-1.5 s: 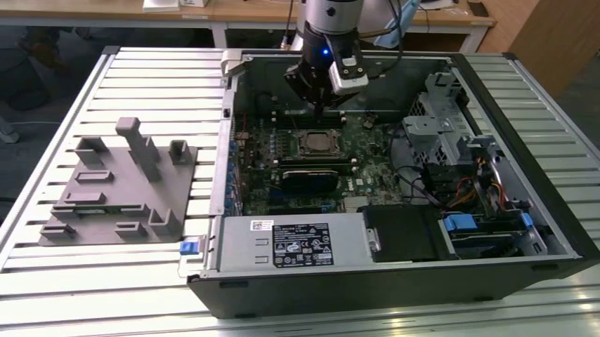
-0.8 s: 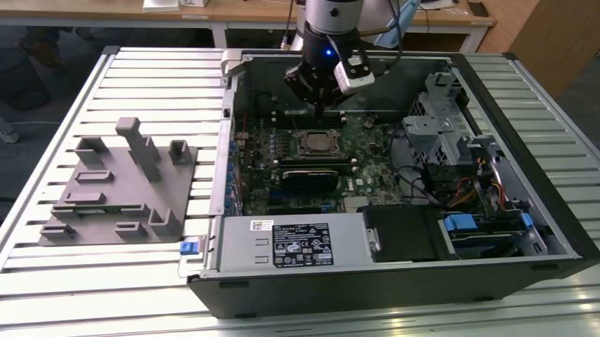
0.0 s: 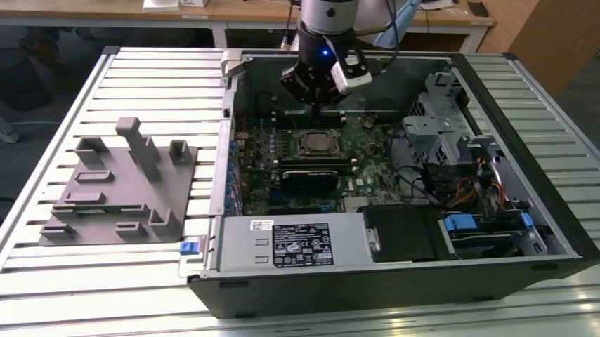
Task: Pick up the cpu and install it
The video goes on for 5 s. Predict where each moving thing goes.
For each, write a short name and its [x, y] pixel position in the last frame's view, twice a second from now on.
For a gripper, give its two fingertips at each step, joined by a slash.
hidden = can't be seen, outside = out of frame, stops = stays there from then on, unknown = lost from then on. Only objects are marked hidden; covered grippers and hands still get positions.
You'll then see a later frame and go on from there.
gripper: [314, 123]/[314, 123] [308, 123]/[308, 123] [307, 123]/[307, 123] [305, 124]/[305, 124] [302, 124]/[301, 124] [298, 124]/[297, 124] [293, 124]/[293, 124] [289, 123]/[289, 123] [284, 122]/[284, 122] stops

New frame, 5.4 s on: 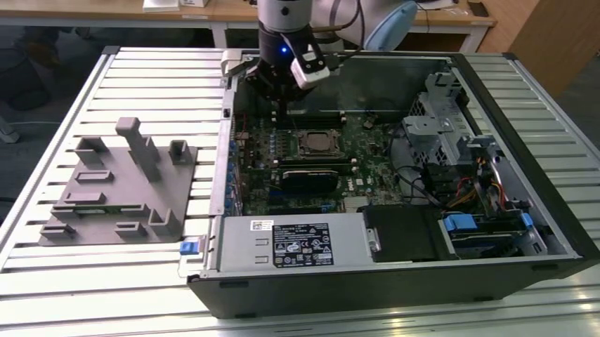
metal CPU socket lever: [294, 123] [294, 123] [294, 123] [294, 123] [294, 123] [294, 123] [295, 122] [297, 121] [301, 120] [310, 123] [314, 124]
gripper: [283, 119]/[283, 119] [283, 117]/[283, 117] [283, 117]/[282, 117] [283, 116]/[282, 116] [283, 115]/[283, 115] [285, 114]/[285, 114] [288, 114]/[288, 114] [292, 114]/[291, 114] [296, 114]/[296, 114] stops

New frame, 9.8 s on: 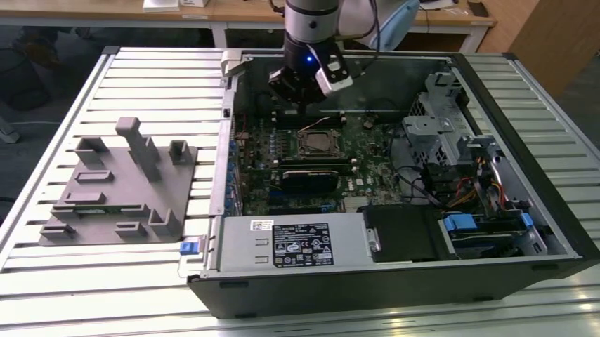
gripper: [301, 118]/[301, 118] [303, 120]/[302, 120] [304, 121]/[304, 121] [306, 121]/[306, 121] [308, 122]/[308, 122] [309, 122]/[309, 122] [312, 122]/[312, 122] [314, 123]/[314, 123] [316, 123]/[315, 123] stops

